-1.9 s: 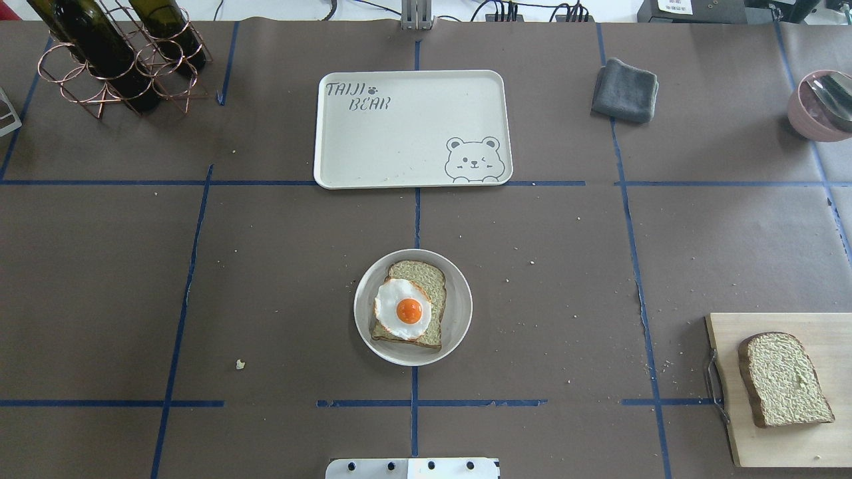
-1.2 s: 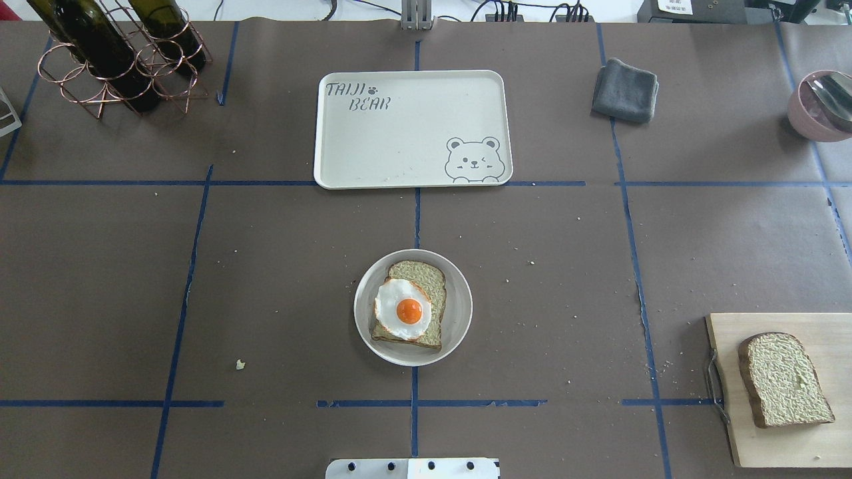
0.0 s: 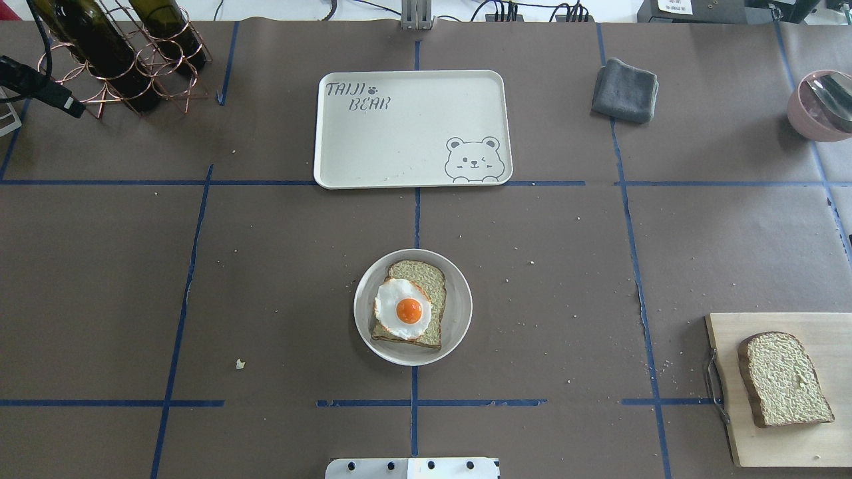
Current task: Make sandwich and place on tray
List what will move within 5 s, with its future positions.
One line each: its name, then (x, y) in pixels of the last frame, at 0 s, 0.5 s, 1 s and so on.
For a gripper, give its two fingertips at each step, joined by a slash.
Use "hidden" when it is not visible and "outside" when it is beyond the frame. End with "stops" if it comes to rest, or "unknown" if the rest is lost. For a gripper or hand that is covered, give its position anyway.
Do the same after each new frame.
plain bread slice: (784, 379) (784, 379) (784, 379) (784, 379) (784, 379) (788, 381) (790, 381) (782, 383) (750, 334) (719, 284) (641, 265)
robot's right gripper: (851, 242)/outside (835, 309)/outside (804, 356)/(851, 355) (793, 375)/(838, 373) (794, 381)/(825, 379) (795, 385)/(818, 383) (800, 384)/(810, 383) (803, 384)/(812, 383) (803, 364)/(806, 364) (772, 305)/(775, 305) (653, 223)/(656, 223)

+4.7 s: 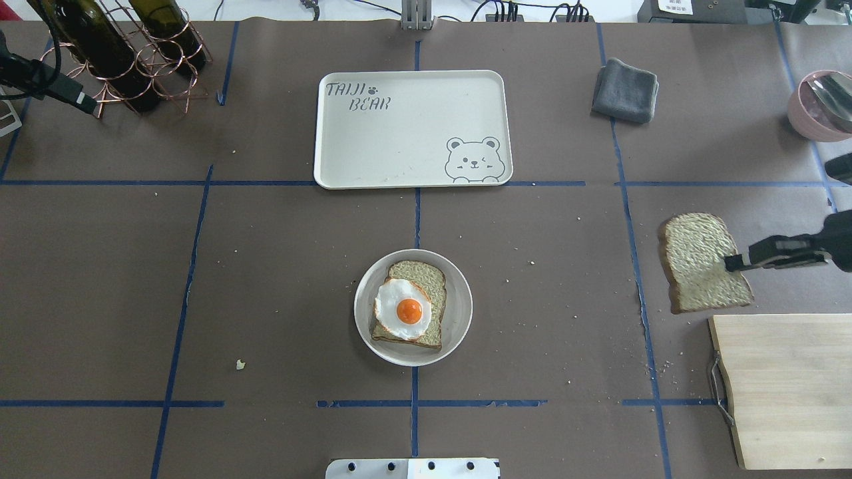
plain bread slice: (704, 262) (591, 267) (477, 273) (415, 282) (405, 293) (409, 294) stops
robot's left gripper: (45, 93)/(91, 107) (46, 93)/(91, 107) (45, 93)/(91, 107) (45, 94)/(91, 108) (45, 94)/(90, 108) (71, 101)/(116, 112) (167, 141)/(213, 144) (265, 214)/(311, 212) (319, 277)/(356, 275) (346, 309)/(370, 308) (359, 310)/(364, 310)
robot's right gripper: (726, 265)/(729, 266) (584, 215)/(587, 215) (464, 264)/(469, 264) (434, 281)/(438, 282) (429, 295)/(433, 295) (426, 276)/(461, 281) (483, 213)/(531, 223) (583, 177)/(633, 174) (679, 148)/(726, 142) (711, 142)/(757, 137) (715, 141)/(761, 137)

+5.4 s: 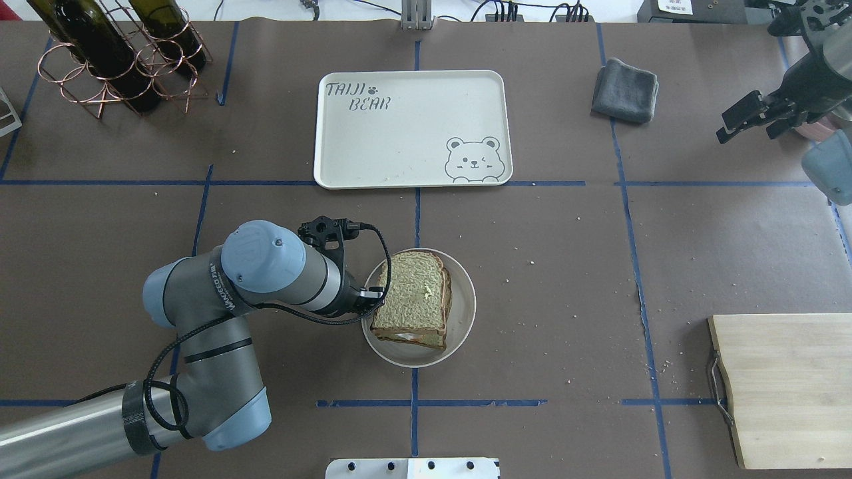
plain bread slice: (411, 293) (418, 289) (416, 245) (407, 176) (402, 120) (402, 94) (406, 99) stops
round white plate: (418, 307) (422, 304) (418, 262) (409, 196) (409, 140) (411, 110) stops
bread slice with fried egg: (414, 305) (418, 302) (415, 261) (408, 196) (410, 141) (412, 113) (415, 118) stops
robot's left gripper: (364, 309)/(366, 309) (367, 306)/(369, 306) (361, 271)/(363, 271) (347, 202)/(349, 202) (360, 168)/(361, 166) (378, 142)/(379, 141) (379, 146)/(384, 138) (328, 180)/(358, 152) (234, 154)/(281, 143) (88, 99)/(143, 110) outside
robot's right gripper: (718, 140)/(764, 136) (721, 138)/(767, 134) (739, 143)/(785, 137) (805, 146)/(849, 136) outside outside outside outside outside outside outside

